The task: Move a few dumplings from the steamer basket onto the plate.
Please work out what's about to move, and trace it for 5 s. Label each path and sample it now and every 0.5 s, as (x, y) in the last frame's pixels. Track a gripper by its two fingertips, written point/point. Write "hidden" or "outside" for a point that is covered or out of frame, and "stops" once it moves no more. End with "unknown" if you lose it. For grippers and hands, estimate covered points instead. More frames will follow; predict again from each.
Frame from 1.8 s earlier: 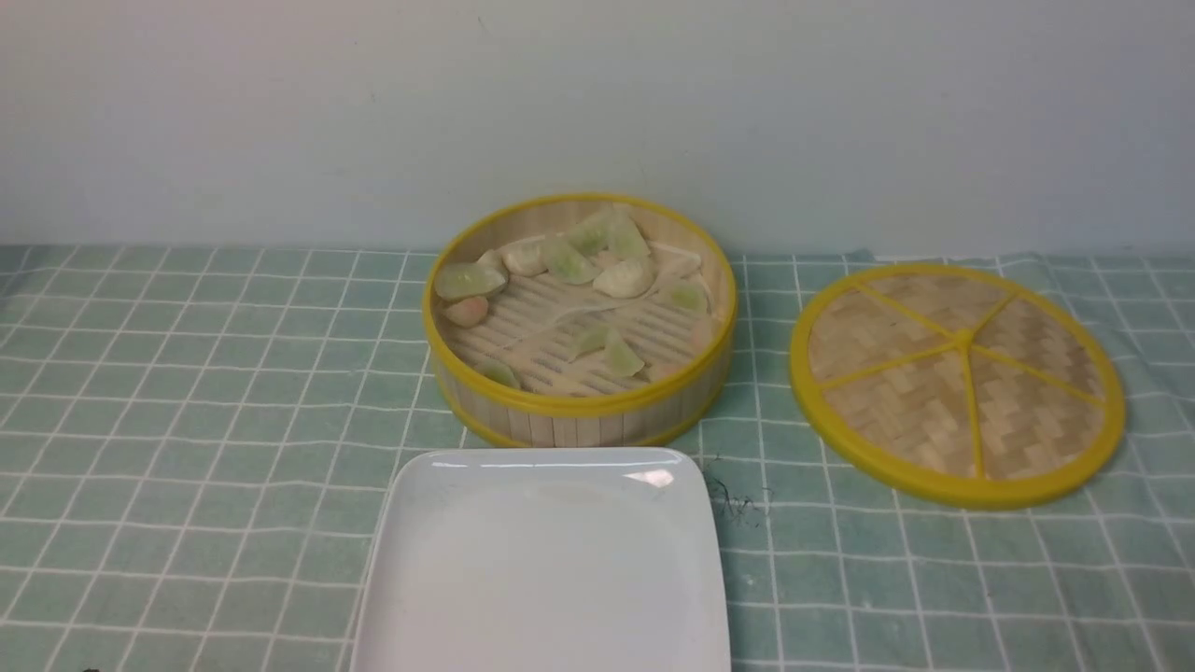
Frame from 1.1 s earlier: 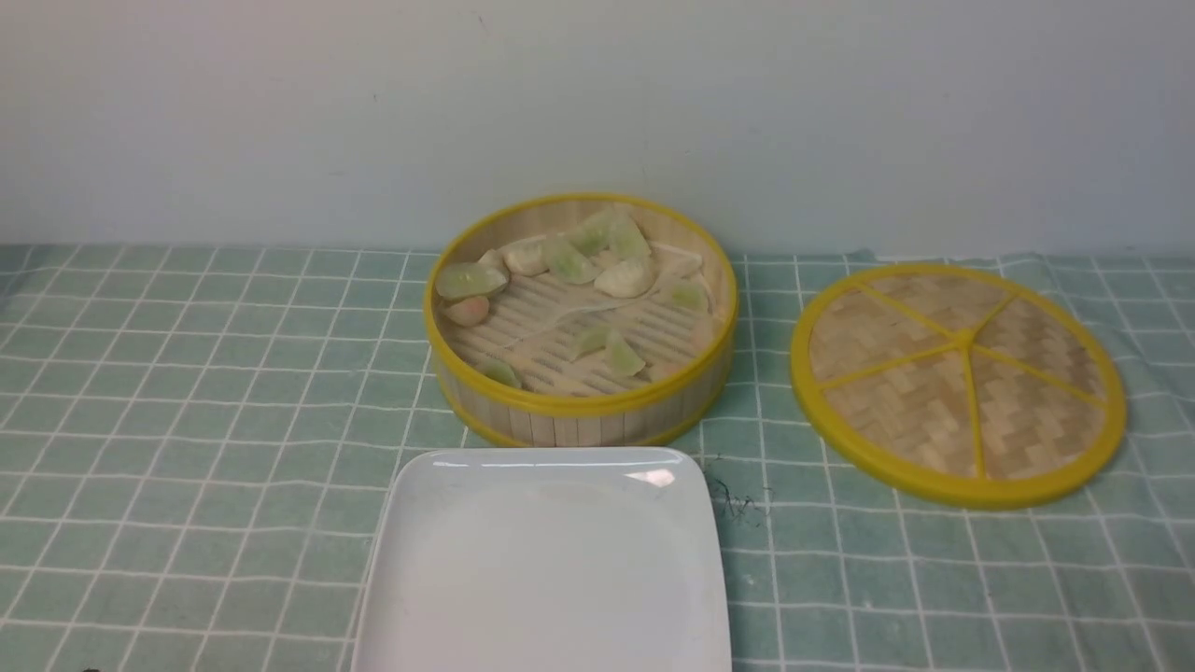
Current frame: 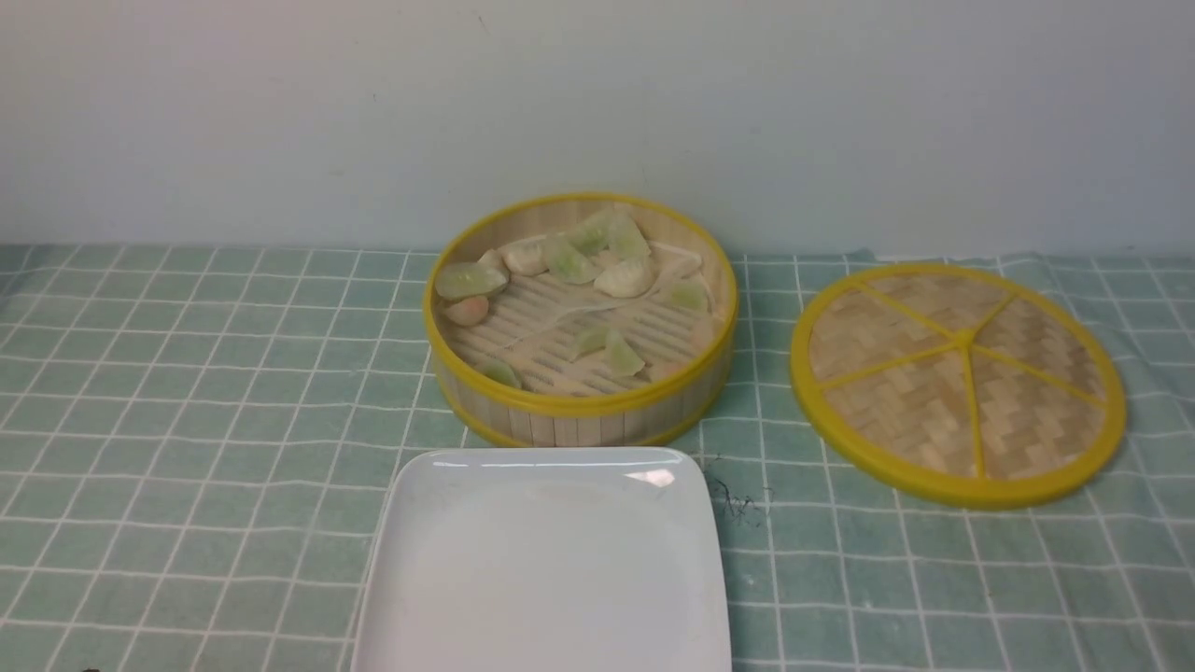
pale green dumpling: (683, 297) (683, 297) (683, 297) (683, 297) (683, 297) (683, 297) hidden (710, 101) (699, 326) (665, 533) (656, 555)
robot's right gripper: outside outside (1177, 124)/(1177, 124) (714, 136)/(715, 136) (661, 252)/(673, 246) (647, 291)/(694, 259) (657, 315)/(685, 294) (676, 156)/(692, 147) (716, 290)/(733, 280) (633, 536)/(648, 525) (610, 568)/(662, 527)

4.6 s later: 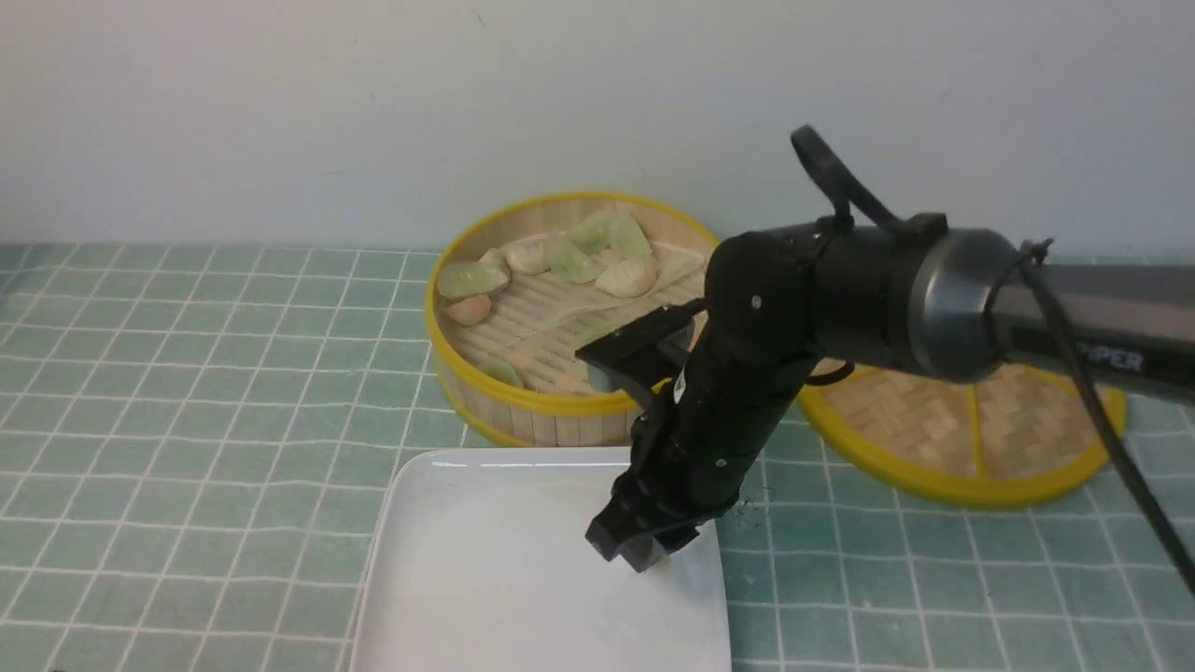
robot's left gripper: outside outside outside/(25, 605) outside outside/(30, 405) (126, 178)/(126, 178) (133, 198)/(133, 198) (116, 429)/(116, 429) (418, 299)/(419, 300) (499, 294)/(541, 316) (492, 359)/(534, 383)
robot's right gripper: (632, 552)/(649, 539) (605, 561)/(662, 516) (730, 209)/(740, 203) outside outside outside outside outside outside outside outside

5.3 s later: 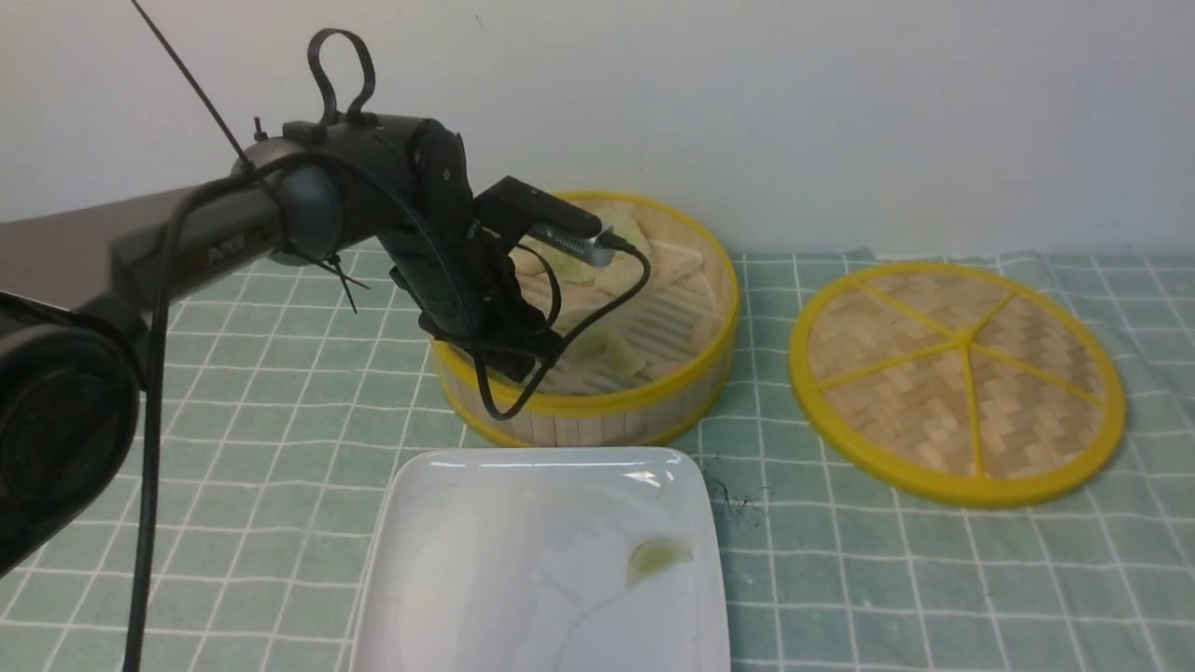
pale green dumpling: hidden (513, 364) (511, 360) (501, 358) (463, 343) (416, 393) (470, 539) (491, 569) stops
robot's left gripper: (494, 356)/(525, 374) (519, 308)/(519, 308) (486, 317)/(521, 327) (491, 352)/(525, 358) (466, 232)/(490, 237) (416, 399)/(441, 405) (463, 528)/(496, 538) (428, 475)/(447, 483) (269, 448)/(269, 448) (33, 540)/(33, 540) (48, 545)/(48, 545)

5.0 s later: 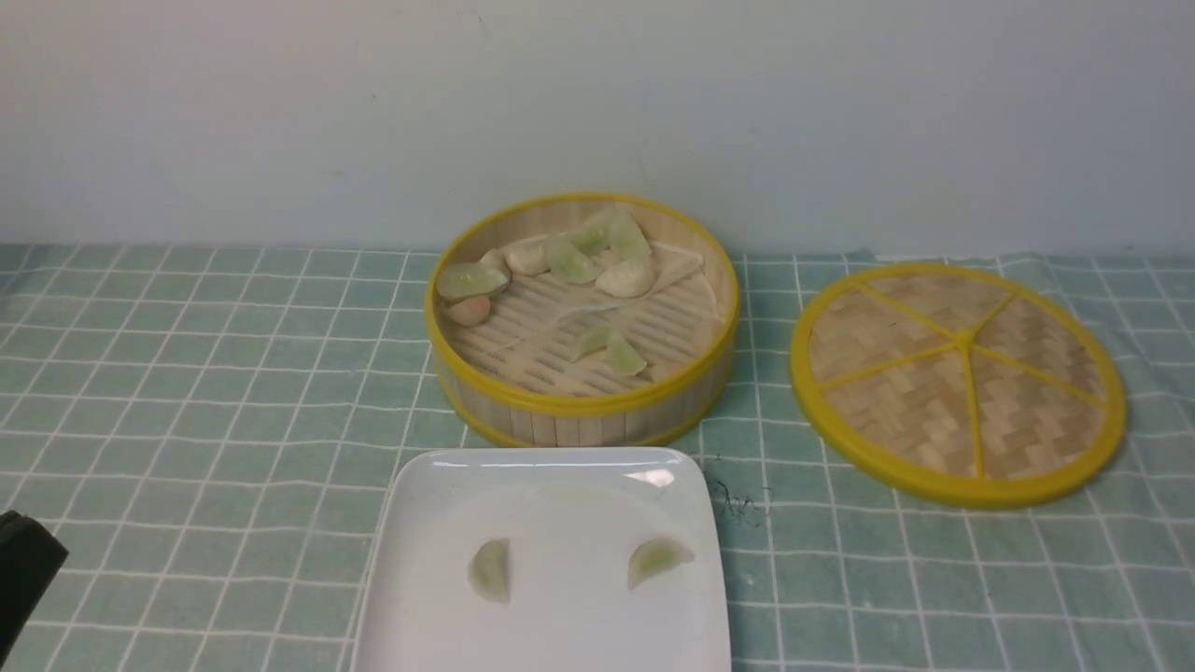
robot's left gripper: (48, 545)/(48, 545) (64, 563)/(64, 563) (87, 589)/(87, 589) outside outside stops

